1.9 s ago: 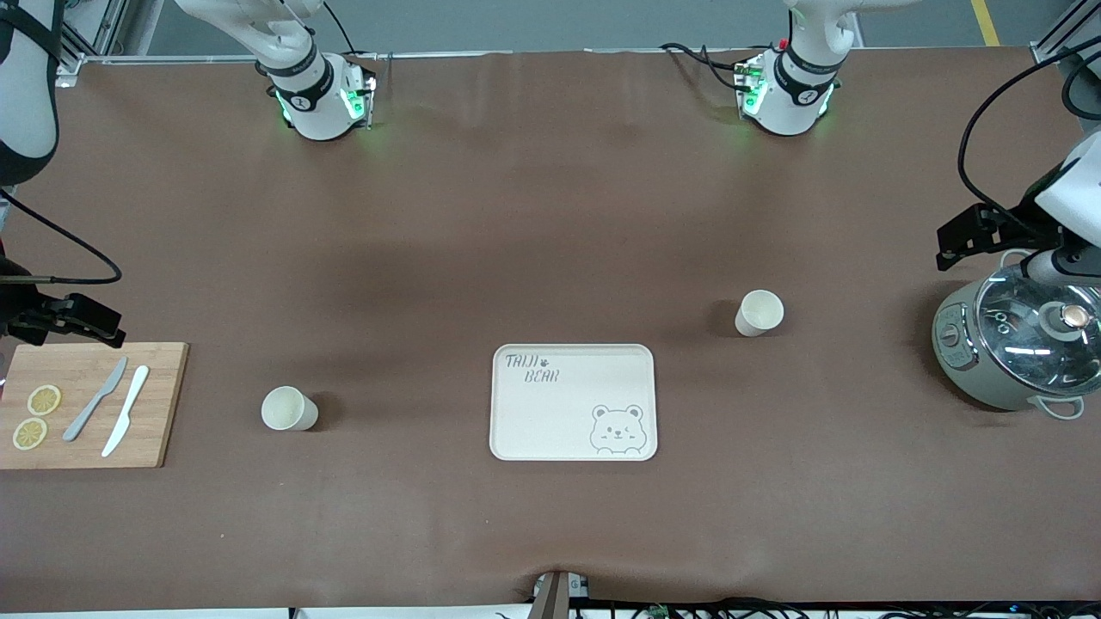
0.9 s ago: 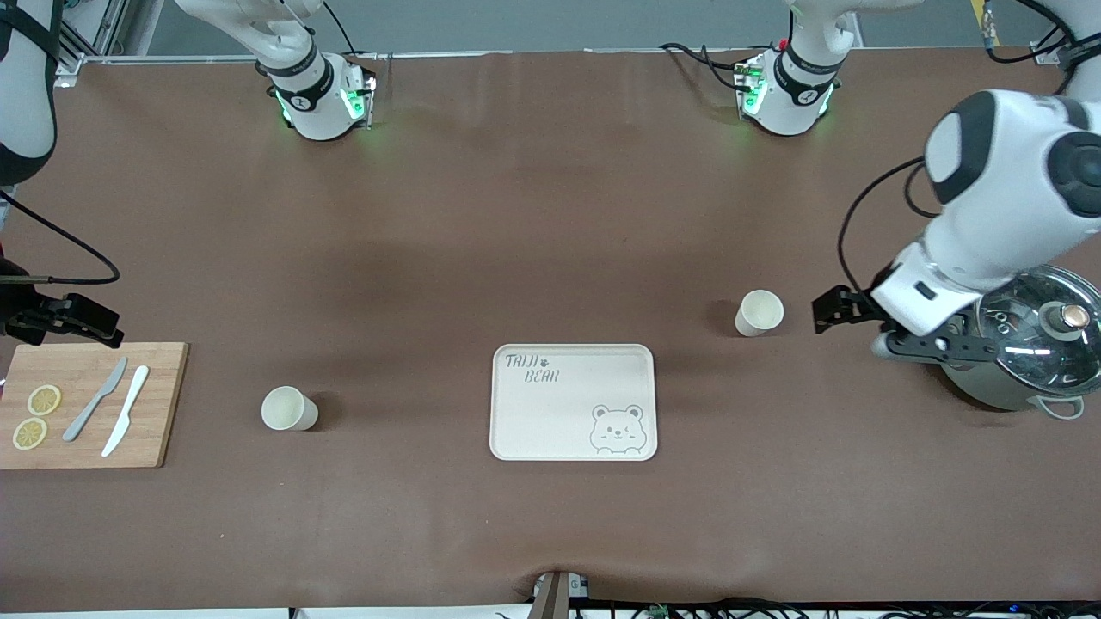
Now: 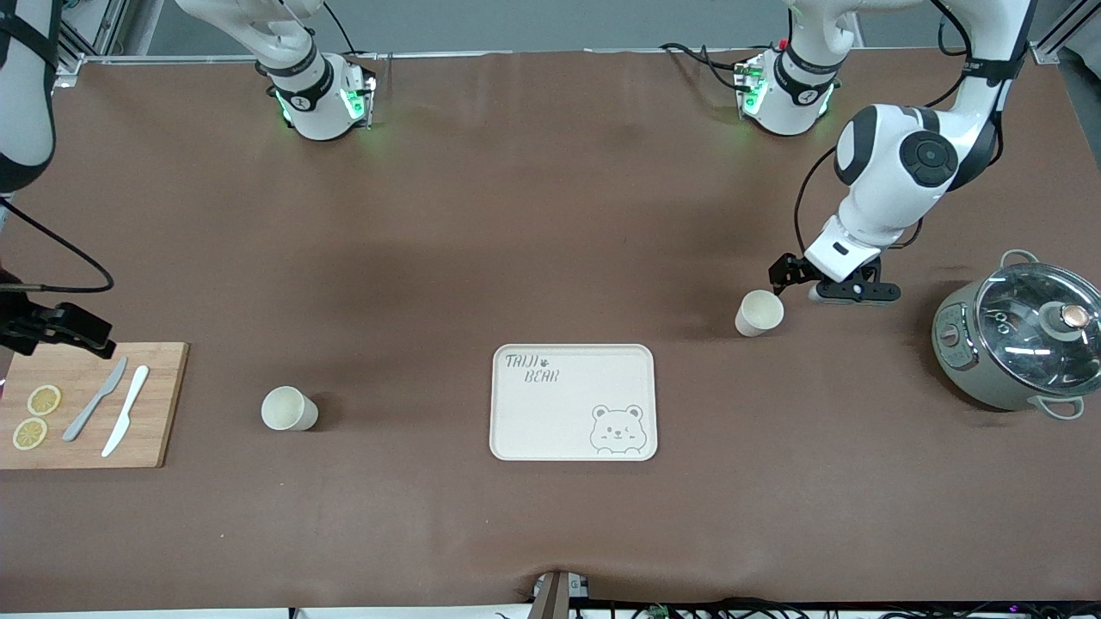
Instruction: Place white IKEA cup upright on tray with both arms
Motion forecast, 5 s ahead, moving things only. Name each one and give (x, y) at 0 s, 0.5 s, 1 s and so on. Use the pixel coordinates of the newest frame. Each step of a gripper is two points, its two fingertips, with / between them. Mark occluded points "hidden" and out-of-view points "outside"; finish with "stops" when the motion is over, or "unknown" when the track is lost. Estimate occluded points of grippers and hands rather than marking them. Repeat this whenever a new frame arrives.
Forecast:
white cup: (759, 313) (759, 313) (759, 313) (759, 313) (752, 323) (759, 347) (747, 368) (707, 383) (666, 399) (644, 409) (633, 413)
robot's left gripper: (777, 291)/(825, 294) (770, 301)/(817, 303) (762, 315)/(807, 316) (755, 324)/(790, 324) (760, 329)/(765, 329) (770, 351)/(772, 351) (767, 378)/(769, 378) (690, 394)/(692, 393) (665, 400)/(667, 399) (650, 410)/(652, 410) (641, 418)/(643, 417)
robot's right gripper: (37, 349)/(109, 352) (104, 391)/(169, 386) (156, 430)/(214, 421) (185, 433)/(240, 421) (198, 426)/(250, 410) (215, 423)/(264, 407) (220, 425)/(269, 408) (238, 421)/(286, 403) (243, 422)/(290, 404) stops

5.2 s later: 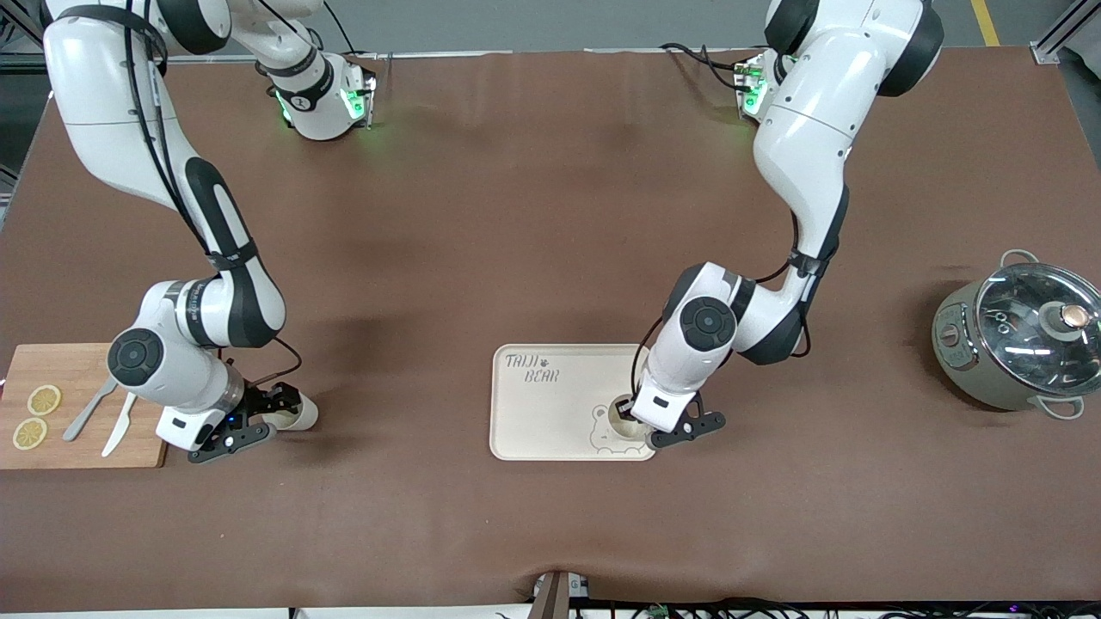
white cup: (289, 409) (290, 409) (323, 411) (357, 414) (437, 410) (490, 414) (521, 405) (528, 407) stops
robot's left gripper: (638, 418)/(639, 417) (633, 419)/(635, 418) (620, 424)/(645, 414) (616, 427)/(659, 408) (661, 422)/(706, 393) (795, 439)/(837, 403) (920, 418)/(977, 400) (945, 333)/(1010, 329) (890, 249)/(961, 256) (884, 247)/(957, 260) (905, 259)/(979, 270)
robot's right gripper: (248, 426)/(292, 409) (268, 421)/(278, 417) (273, 421)/(275, 421) (304, 423)/(307, 422) (429, 407)/(431, 407) (480, 414)/(482, 415) (510, 406)/(512, 406) (512, 403)/(520, 405) (469, 400)/(514, 409) (243, 302)/(311, 305) (45, 294)/(110, 295)

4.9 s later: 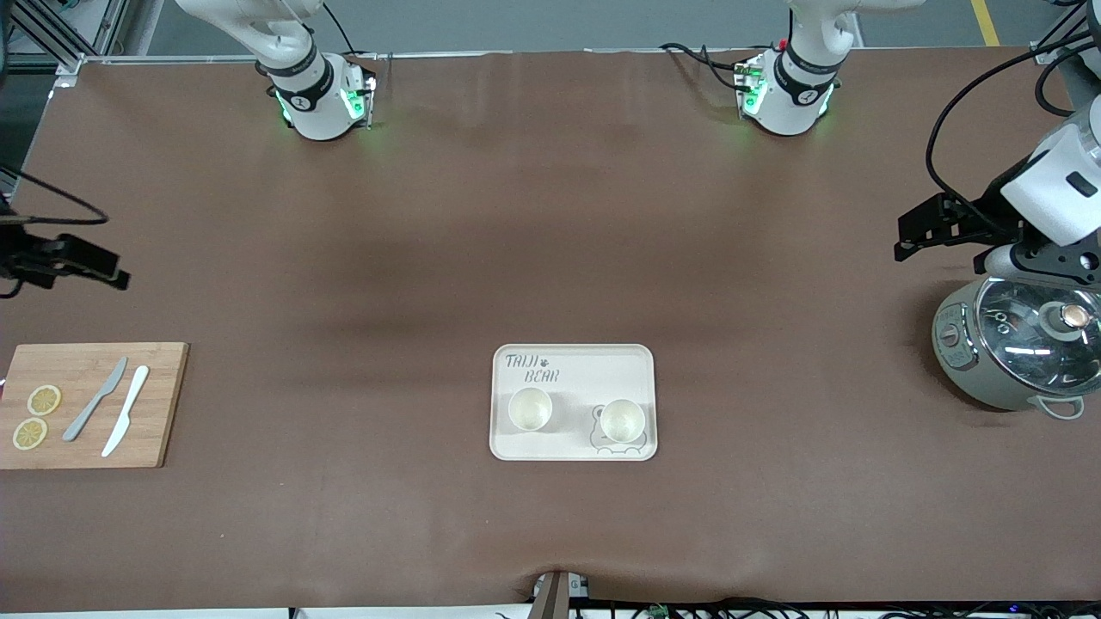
robot's left gripper: (899, 256)/(972, 267) (927, 264)/(1003, 272) (925, 266)/(1001, 273) (930, 267)/(1005, 273) (928, 267)/(1003, 274) (929, 269)/(1004, 275) (929, 271)/(1003, 277) (933, 272)/(1009, 278) (923, 272)/(998, 279) (926, 280)/(999, 286) (930, 306)/(1002, 311)
robot's right gripper: (57, 283)/(125, 284) (80, 309)/(141, 310) (77, 306)/(138, 306) (49, 299)/(113, 300) (39, 298)/(104, 299) stops

